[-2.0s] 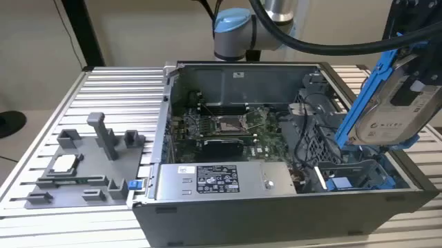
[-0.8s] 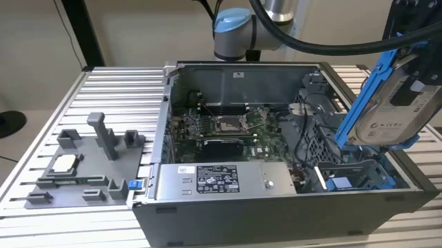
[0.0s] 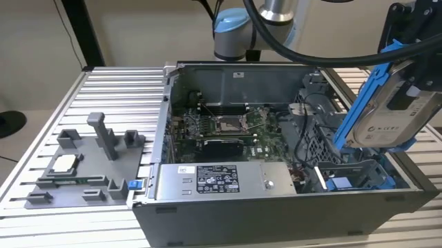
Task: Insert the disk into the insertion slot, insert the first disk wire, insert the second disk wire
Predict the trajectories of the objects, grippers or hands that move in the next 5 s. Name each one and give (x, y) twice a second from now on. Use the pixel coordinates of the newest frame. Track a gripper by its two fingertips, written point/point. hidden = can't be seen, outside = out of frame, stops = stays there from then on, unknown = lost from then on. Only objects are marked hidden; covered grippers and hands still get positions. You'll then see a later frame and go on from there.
hard disk in blue caddy: (391, 103) (389, 105) (387, 107) (386, 109) (385, 110) (384, 112) (383, 113) (382, 114) (381, 115) (380, 116) (379, 118)
gripper: (387, 101)/(387, 101) (386, 103)/(386, 103) (384, 105)/(384, 105) (383, 107)/(383, 107) (382, 109)/(382, 109) (381, 109)/(381, 109) (381, 109)/(381, 109) (380, 111)/(380, 111) (379, 112)/(379, 112) (377, 114)/(377, 114) (376, 115)/(376, 115)

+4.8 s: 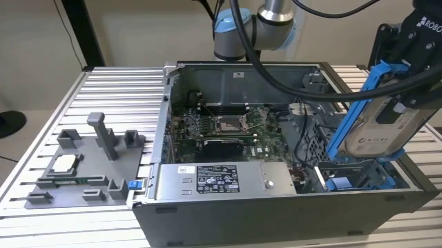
hard disk in blue caddy: (379, 117) (378, 119) (375, 123) (373, 126) (371, 128) (369, 130) (368, 132) (367, 133) (366, 134) stops
gripper: (377, 115)/(377, 115) (375, 116)/(375, 116) (372, 120)/(372, 120) (369, 124)/(369, 124) (367, 126)/(367, 126) (366, 128)/(366, 128) (365, 129)/(365, 129) (364, 130)/(364, 130) (363, 131)/(363, 131) stops

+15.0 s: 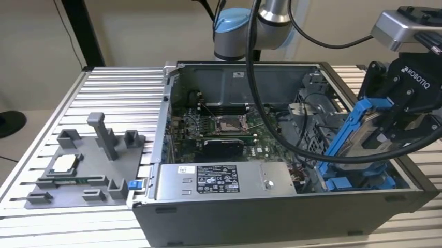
hard disk in blue caddy: (365, 143) (365, 144) (366, 145) (367, 147) (366, 149) (363, 154) (362, 155) stops
gripper: (362, 139)/(362, 139) (362, 139)/(362, 139) (363, 140)/(363, 140) (365, 142)/(365, 142) (365, 143)/(365, 143) (362, 147)/(362, 147) (360, 149)/(360, 149) stops

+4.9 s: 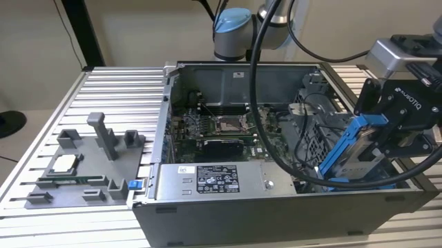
hard disk in blue caddy: (360, 158) (360, 158) (360, 158) (359, 159) (359, 159) (358, 160) (358, 160) (356, 163) (345, 182) (340, 189) (340, 189)
gripper: (359, 151)/(359, 151) (358, 152)/(358, 152) (358, 152)/(358, 152) (357, 152)/(357, 152) (357, 153)/(357, 153) (356, 153)/(356, 153) (356, 153)/(356, 153) (356, 154)/(356, 154) (348, 128)/(376, 173) stops

